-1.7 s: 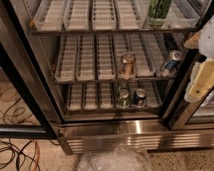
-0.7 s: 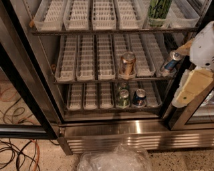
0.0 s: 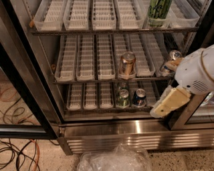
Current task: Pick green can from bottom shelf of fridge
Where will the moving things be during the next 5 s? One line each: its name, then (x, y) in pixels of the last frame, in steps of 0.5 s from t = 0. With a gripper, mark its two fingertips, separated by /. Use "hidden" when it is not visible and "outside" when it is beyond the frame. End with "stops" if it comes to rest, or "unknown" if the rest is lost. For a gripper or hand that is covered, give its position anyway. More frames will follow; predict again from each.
robot gripper: (152, 115)/(165, 65) (150, 113)/(164, 63) (145, 113)/(161, 66) (138, 116)/(157, 73) (129, 120)/(153, 80) (121, 123)/(152, 90) (116, 123)/(152, 94) (114, 122)/(151, 96) (112, 121)/(152, 96) (124, 110)/(166, 92) (127, 109)/(171, 93)

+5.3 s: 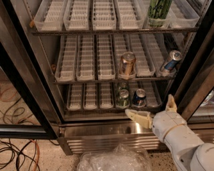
robot gripper: (126, 111)/(170, 95) (126, 109)/(170, 92) (122, 112)/(166, 93) (116, 116)/(159, 97) (112, 121)/(153, 104) (111, 121)/(151, 106) (109, 125)/(147, 110) (107, 130)/(144, 116) (105, 131)/(140, 118) (102, 126)/(136, 117) (101, 125)/(135, 116)

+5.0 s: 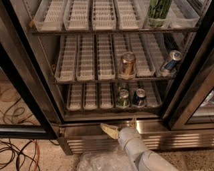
robot gripper: (101, 125)/(135, 116) (102, 122)/(135, 114) (104, 119)/(137, 112) (105, 115)/(138, 109) (102, 114)/(135, 108) (101, 112)/(133, 107) (103, 111)/(134, 107) (106, 110)/(132, 106) (110, 109)/(129, 105) (109, 107)/(130, 103) (111, 102)/(132, 100)

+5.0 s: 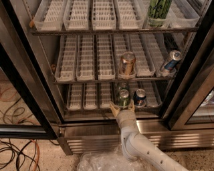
green soda can: (123, 98) (123, 98) (124, 98) (123, 98) (123, 98) (123, 98) (123, 97) (124, 96) (126, 95) stops
robot gripper: (111, 102)/(132, 100) (112, 98)/(132, 97) (111, 97)/(132, 96) (114, 97)/(130, 96) (115, 97)/(130, 96) (115, 97)/(130, 96) (115, 96)/(130, 95) (116, 95)/(132, 94) (118, 94)/(133, 93) stops

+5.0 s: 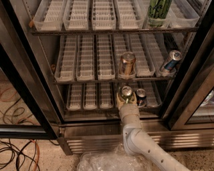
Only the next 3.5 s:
green soda can: (126, 95) (127, 97) (128, 100) (130, 101) (132, 104) (134, 106) (137, 109) (136, 109)
robot gripper: (118, 93)/(134, 93) (118, 97)/(135, 95) (119, 101)/(136, 97) (121, 105)/(137, 98) (123, 109)/(139, 99) (125, 112)/(141, 101) (128, 117)/(144, 103) (127, 117)/(143, 104)

